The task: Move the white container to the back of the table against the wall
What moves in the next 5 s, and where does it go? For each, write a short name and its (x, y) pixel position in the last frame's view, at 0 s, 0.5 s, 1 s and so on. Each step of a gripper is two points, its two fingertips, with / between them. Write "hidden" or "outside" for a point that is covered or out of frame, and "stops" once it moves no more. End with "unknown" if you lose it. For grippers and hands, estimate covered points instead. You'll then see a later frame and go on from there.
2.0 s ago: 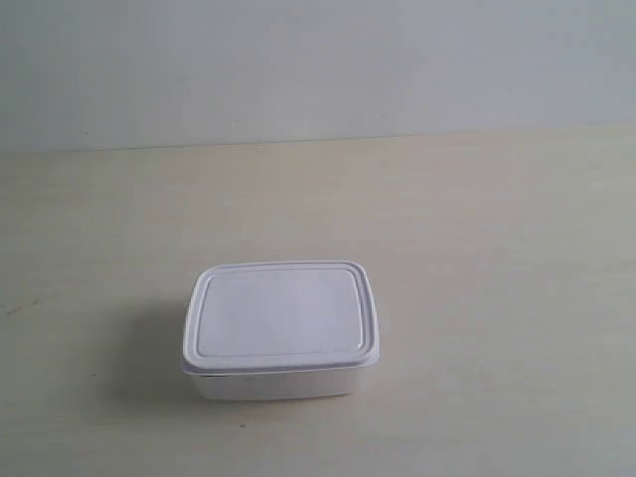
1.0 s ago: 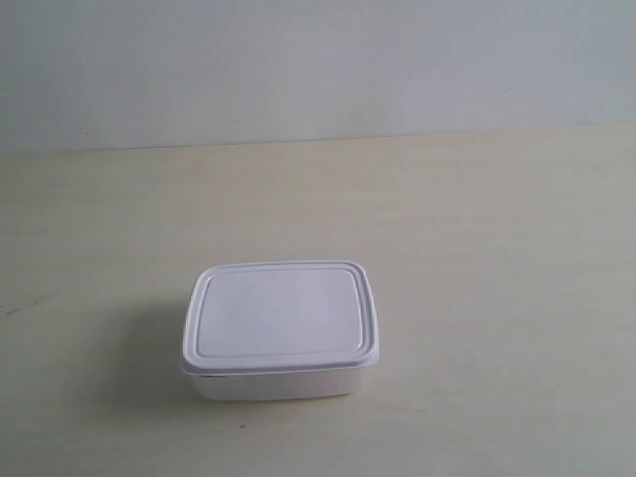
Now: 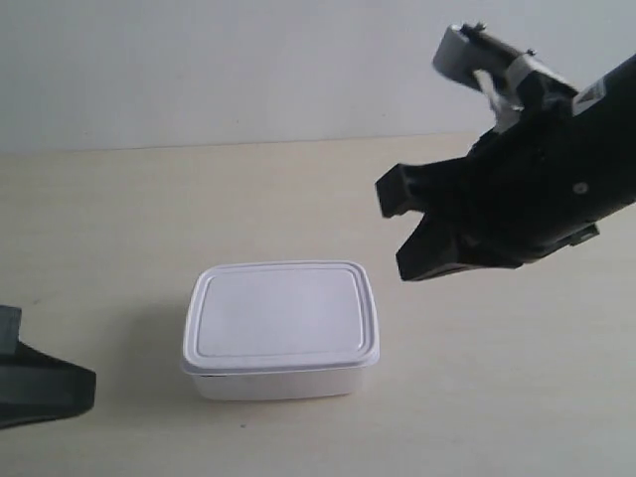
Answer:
white lidded container: (281, 331) (281, 331) (281, 331) (281, 331) (281, 331) (281, 328) (283, 318) (287, 304) (290, 289) (294, 278) (296, 265)
robot's left gripper: (93, 392)/(94, 391) (164, 443)/(164, 442) (209, 429)/(210, 429) (215, 426)/(216, 426) (233, 407)/(234, 407) (228, 392)/(229, 392) (224, 381)/(225, 380) (246, 349)/(246, 349) (248, 343)/(248, 343) (255, 319)/(255, 319) (253, 320)/(253, 320)
robot's right gripper: (398, 273)/(398, 273) (362, 374)/(362, 374) (357, 396)/(357, 396) (356, 405)/(357, 405) (352, 400)/(353, 400) (349, 390)/(350, 390) (349, 389)/(349, 389) (344, 364)/(344, 364) (346, 345)/(346, 345) (356, 324)/(356, 324) (345, 300)/(345, 300)

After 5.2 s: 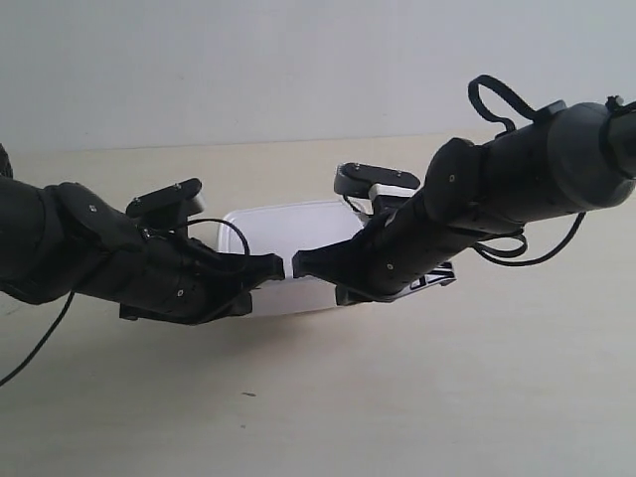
white lidded container: (296, 258) (303, 248) (311, 237) (314, 223) (310, 204) (310, 191) (312, 183) (315, 177) (321, 169) (322, 163) (319, 159)
robot's left gripper: (254, 305)/(255, 305) (257, 296)/(258, 296) (270, 281)/(270, 281) (277, 261)/(277, 261) (273, 244)/(274, 244) (270, 204)/(270, 204) (273, 209)/(273, 209) (278, 204)/(278, 204) (287, 203)/(288, 202) (280, 193)/(281, 193) (262, 187)/(262, 187)
robot's right gripper: (337, 299)/(338, 299) (344, 290)/(344, 290) (344, 268)/(344, 268) (363, 256)/(363, 256) (356, 231)/(356, 231) (349, 217)/(349, 217) (342, 212)/(342, 212) (344, 214)/(344, 214) (368, 196)/(368, 196) (365, 176)/(365, 176) (360, 178)/(360, 178)

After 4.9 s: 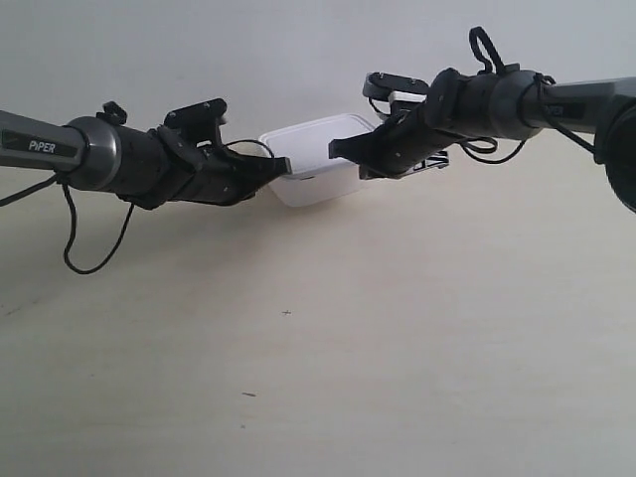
white lidded container: (320, 160) (317, 157) (313, 153) (313, 152) (313, 151) (312, 148) stops
robot's left gripper: (261, 186)/(262, 186) (266, 189)/(266, 189) (268, 180)/(268, 180) (278, 177)/(278, 177) (301, 183)/(302, 183) (298, 174)/(299, 174) (293, 170)/(294, 170) (290, 166)/(291, 166) (291, 167)/(291, 167) (286, 166)/(287, 166) (295, 181)/(295, 181)
robot's right gripper: (361, 175)/(361, 175) (350, 172)/(350, 173) (344, 172)/(344, 172) (339, 171)/(339, 171) (356, 163)/(357, 163) (364, 162)/(364, 162) (366, 162)/(366, 162) (367, 163)/(367, 163) (366, 165)/(366, 165) (366, 167)/(366, 167) (365, 171)/(365, 171)

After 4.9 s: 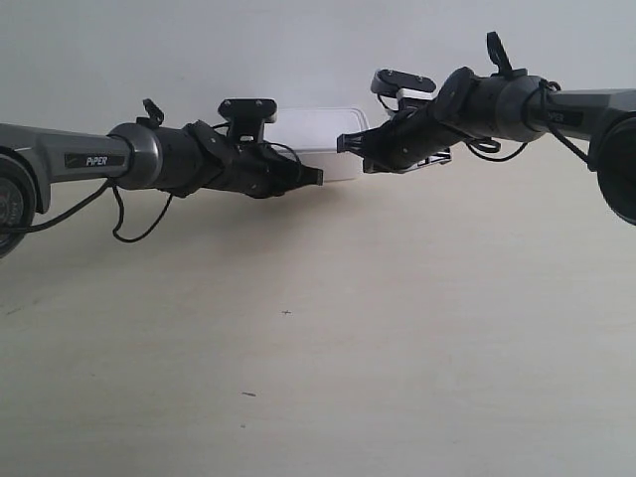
robot's left gripper: (295, 179)/(295, 179) (258, 177)/(259, 177) (179, 164)/(180, 164) (83, 122)/(84, 122) outside outside outside outside outside outside outside
robot's right gripper: (365, 169)/(365, 169) (363, 187)/(364, 187) (373, 140)/(374, 140) (441, 135)/(441, 135) (610, 119)/(610, 119) outside outside outside outside outside outside

